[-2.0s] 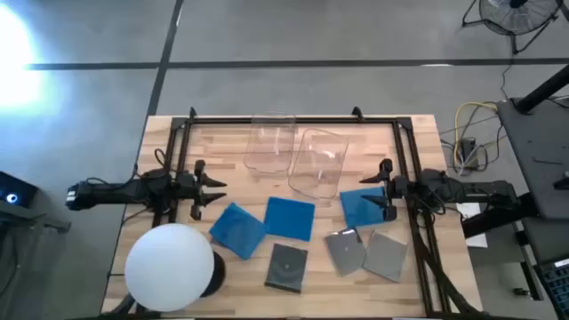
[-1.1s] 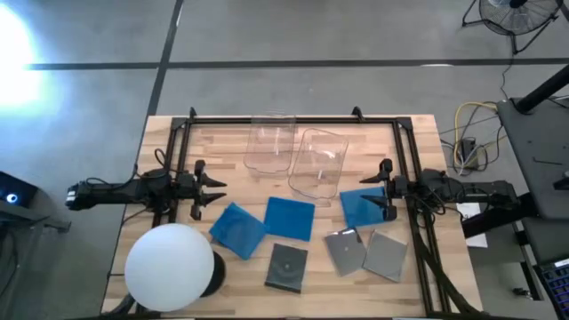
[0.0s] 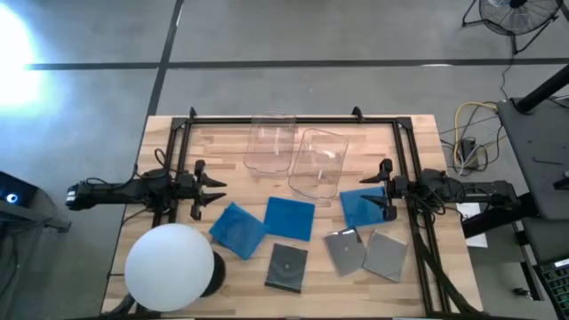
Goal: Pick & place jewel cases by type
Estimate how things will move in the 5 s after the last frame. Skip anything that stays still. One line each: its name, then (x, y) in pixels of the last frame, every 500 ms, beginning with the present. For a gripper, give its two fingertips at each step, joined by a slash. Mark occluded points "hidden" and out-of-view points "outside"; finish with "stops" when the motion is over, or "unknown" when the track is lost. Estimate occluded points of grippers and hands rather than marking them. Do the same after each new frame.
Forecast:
robot's left gripper: (228, 188)/(227, 195) (228, 188)/(227, 195) (222, 175)/(219, 177) (215, 154)/(212, 153) (215, 149)/(213, 148) (255, 186)/(256, 189) (258, 215)/(259, 220) (259, 233)/(258, 239) (258, 252)/(256, 258) (250, 260)/(247, 265) (257, 259)/(254, 265)
robot's right gripper: (360, 195)/(359, 183) (361, 191)/(359, 182) (365, 163)/(362, 163) (373, 149)/(368, 149) (352, 168)/(349, 171) (344, 211)/(347, 216) (339, 230)/(347, 232) (322, 243)/(330, 242) (309, 266)/(318, 263) (300, 268)/(310, 268) (293, 266)/(303, 268)

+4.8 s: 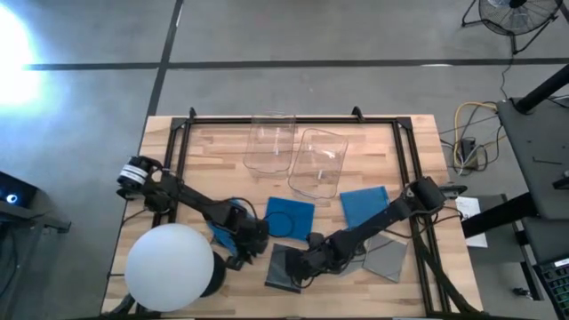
black jewel case: (286, 268) (279, 261) (270, 263) (265, 272) (268, 271) (269, 271) (268, 272) (264, 269) (265, 273) (266, 280) (274, 281)
robot's left gripper: (257, 259)/(253, 264) (256, 259)/(254, 265) (250, 260)/(248, 265) (248, 260)/(246, 265) (247, 264)/(245, 269) (250, 266)/(248, 272) (250, 266)/(247, 272) (249, 267)/(247, 272) (252, 268)/(250, 274) (262, 258)/(260, 264) (254, 247)/(253, 253)
robot's right gripper: (297, 266)/(307, 267) (288, 264)/(297, 265) (279, 258)/(287, 257) (286, 267)/(295, 266) (282, 276)/(292, 277) (277, 268)/(286, 267) (273, 274)/(281, 270) (267, 265)/(275, 261) (265, 262)/(273, 260) (271, 270)/(277, 270) (282, 277)/(283, 277)

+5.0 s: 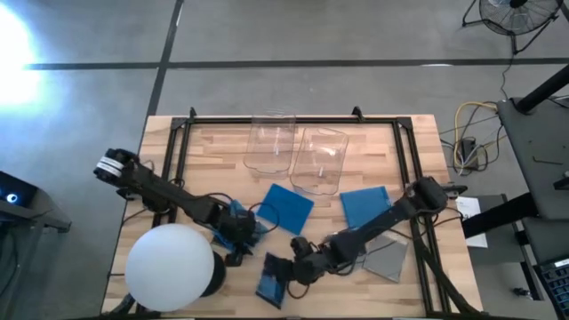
black jewel case: (274, 281) (319, 205) (318, 194) (317, 183) (317, 176) stops
blue disc case: (239, 228) (238, 231) (238, 231) (238, 231) (238, 231) (239, 231) (239, 236) (241, 239) (242, 237) (244, 235) (260, 227)
dark gray jewel case: (236, 233) (236, 233) (236, 233) (236, 233) (236, 233) (236, 233) (236, 235) (236, 236) (236, 236) (237, 236) (251, 236)
robot's left gripper: (254, 247)/(253, 253) (257, 223)/(256, 230) (263, 198)/(265, 204) (255, 192)/(257, 197) (229, 195)/(232, 199) (226, 210)/(229, 214) (228, 215)/(231, 218) (229, 220)/(231, 223) (227, 222)/(228, 225) (231, 221)/(232, 224) (236, 216)/(236, 220)
robot's right gripper: (282, 277)/(283, 277) (326, 202)/(326, 202) (334, 147)/(334, 147) (325, 153)/(332, 154) (328, 184)/(337, 180) (296, 234)/(305, 234) (259, 255)/(267, 257) (257, 243)/(266, 244) (247, 225)/(256, 223) (246, 229)/(255, 228) (266, 230)/(266, 230)

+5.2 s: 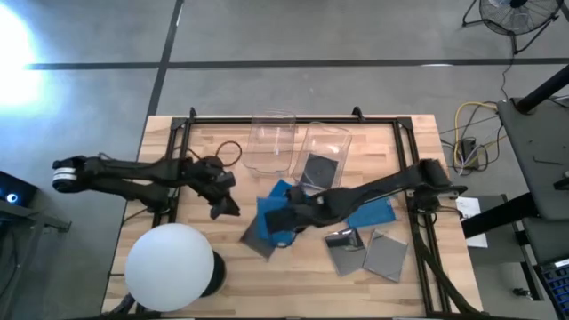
black jewel case: (319, 172) (319, 172) (323, 172) (328, 173) stops
blue disc case: (276, 219) (276, 157) (280, 146) (285, 147) (290, 147) (288, 147) (285, 149) stops
blue disc case: (367, 206) (367, 206) (372, 207) (377, 209) stops
clear plastic bin: (270, 145) (270, 145) (275, 145) (280, 145) (284, 145) stops
clear plastic bin: (322, 157) (322, 157) (326, 158) (332, 159) stops
robot's left gripper: (240, 209)/(240, 213) (245, 196)/(246, 200) (246, 186)/(249, 188) (245, 178)/(249, 179) (245, 177)/(249, 179) (245, 177)/(248, 180) (244, 178)/(248, 181) (244, 184)/(247, 187) (250, 196)/(251, 200) (257, 204)/(259, 207) (262, 198)/(264, 201)
robot's right gripper: (278, 215)/(278, 215) (280, 148)/(280, 148) (282, 132)/(282, 132) (283, 138)/(283, 138) (285, 147)/(287, 142) (284, 112)/(291, 102) (300, 134)/(308, 128) (292, 139)/(300, 132) (294, 191)/(303, 182) (314, 242)/(326, 236) (304, 231)/(314, 235)

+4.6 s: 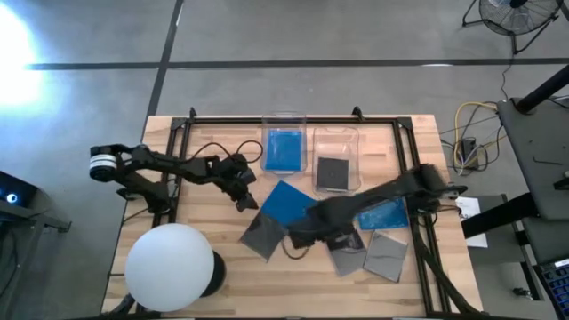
black jewel case: (333, 174) (333, 174) (333, 174) (333, 174) (333, 174) (333, 174) (333, 174) (334, 174) (355, 171) (360, 171) (360, 171)
blue disc case: (284, 151) (284, 151) (285, 150) (285, 150) (285, 150) (285, 150) (286, 150) (288, 149) (301, 148) stops
blue disc case: (290, 206) (291, 207) (293, 207) (294, 208) (292, 210) (296, 210) (291, 176) (279, 140) (274, 137) (266, 146) (299, 123)
dark gray jewel case: (264, 235) (264, 235) (263, 235) (263, 237) (260, 243) stops
clear plastic bin: (284, 145) (285, 145) (286, 144) (286, 144) (286, 144) (286, 144) (287, 144) (289, 143) (300, 142) stops
clear plastic bin: (336, 160) (336, 160) (336, 160) (336, 160) (336, 160) (336, 160) (337, 160) (338, 160) (361, 157) (366, 156) (366, 156)
robot's left gripper: (257, 204)/(258, 207) (263, 198)/(265, 201) (266, 203)/(268, 206) (270, 208)/(272, 211) (267, 210)/(269, 213) (257, 208)/(259, 212) (257, 186)/(258, 191) (250, 176)/(250, 181) (245, 178)/(245, 184) (238, 165)/(241, 170) (235, 158)/(238, 163)
robot's right gripper: (312, 240)/(325, 236) (305, 229)/(315, 233) (303, 221)/(312, 225) (297, 220)/(306, 222) (291, 218)/(298, 222) (297, 224)/(298, 225) (303, 164)/(303, 165) (277, 145)/(278, 146) (271, 140)/(276, 140) (266, 150)/(267, 150) (302, 131)/(304, 131)

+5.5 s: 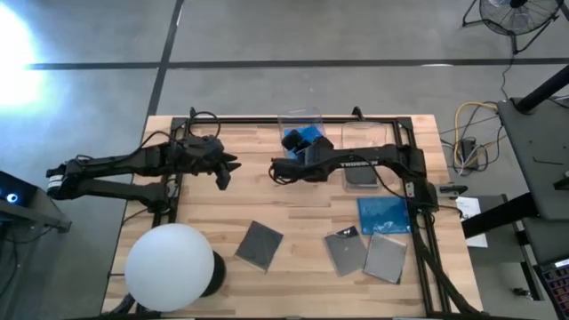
black jewel case: (360, 171) (360, 171) (360, 171) (360, 171) (360, 171) (360, 171) (353, 167) (327, 153) stops
blue disc case: (304, 148) (299, 148) (298, 148) (298, 148) (298, 148) (298, 148) (295, 148) (284, 148) stops
blue disc case: (303, 144) (297, 143) (297, 143) (298, 148) (298, 148) (298, 148) (295, 148) (284, 148) stops
blue disc case: (384, 215) (384, 215) (384, 215) (384, 215) (384, 215) (384, 215) (384, 215) (383, 215) (378, 213) (373, 212) (370, 211)
clear plastic bin: (303, 141) (298, 142) (298, 142) (298, 142) (298, 142) (298, 142) (295, 142) (284, 142) stops
clear plastic bin: (366, 156) (366, 156) (366, 156) (366, 156) (366, 156) (366, 156) (359, 153) (331, 141) stops
robot's left gripper: (237, 158)/(240, 163) (237, 158)/(240, 163) (237, 158)/(240, 163) (240, 171)/(242, 176) (246, 181)/(248, 186) stops
robot's right gripper: (306, 143)/(308, 144) (301, 141)/(303, 143) (296, 148)/(304, 153) (299, 180)/(310, 175) (345, 196)/(358, 195) (340, 150)/(352, 152) (331, 149)/(341, 151) (316, 129)/(327, 129) (353, 200)/(365, 195) (351, 212)/(362, 212) (313, 200)/(323, 202)

